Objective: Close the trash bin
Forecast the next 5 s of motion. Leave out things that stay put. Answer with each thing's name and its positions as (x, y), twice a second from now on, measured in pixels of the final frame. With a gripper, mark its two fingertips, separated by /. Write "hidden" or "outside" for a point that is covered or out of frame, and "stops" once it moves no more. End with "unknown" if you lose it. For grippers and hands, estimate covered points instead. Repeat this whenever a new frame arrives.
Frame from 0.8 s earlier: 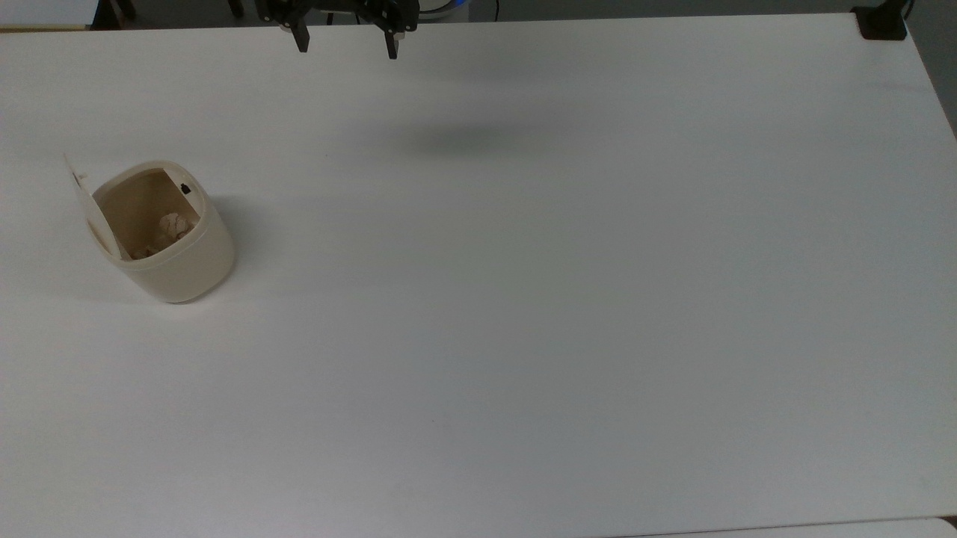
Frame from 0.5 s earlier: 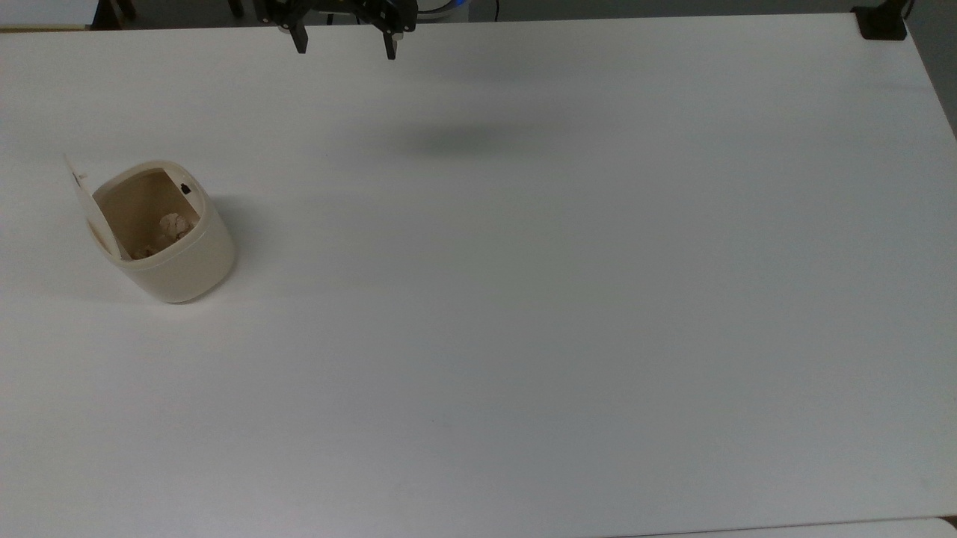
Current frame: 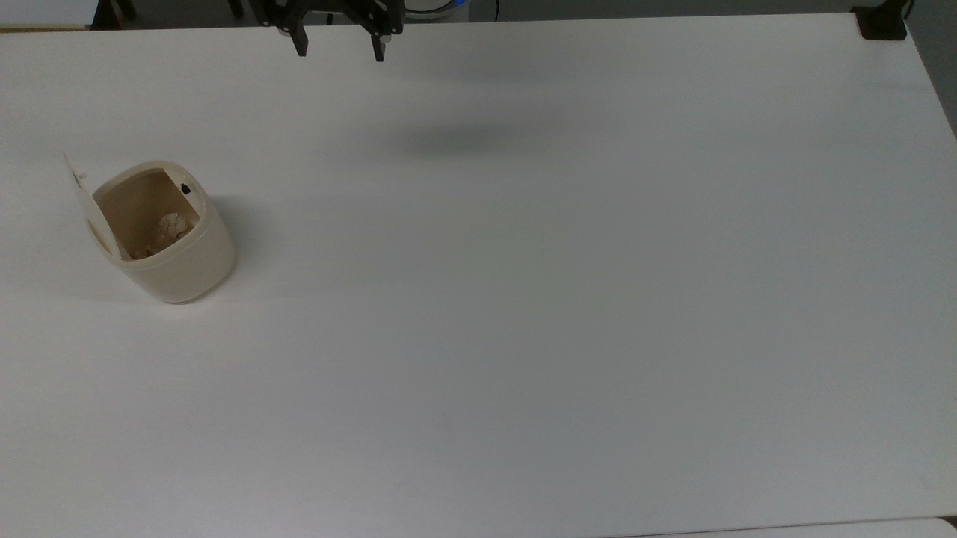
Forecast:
gripper: (306, 48)/(379, 53) (318, 56)/(323, 56) (236, 92)/(236, 92) (178, 151)/(179, 151) (119, 158)/(119, 158) (21, 162)/(22, 163) (49, 191)/(50, 192) (115, 189)/(115, 190) (157, 207)/(157, 207) (159, 208)/(160, 209) (181, 160)/(223, 182)

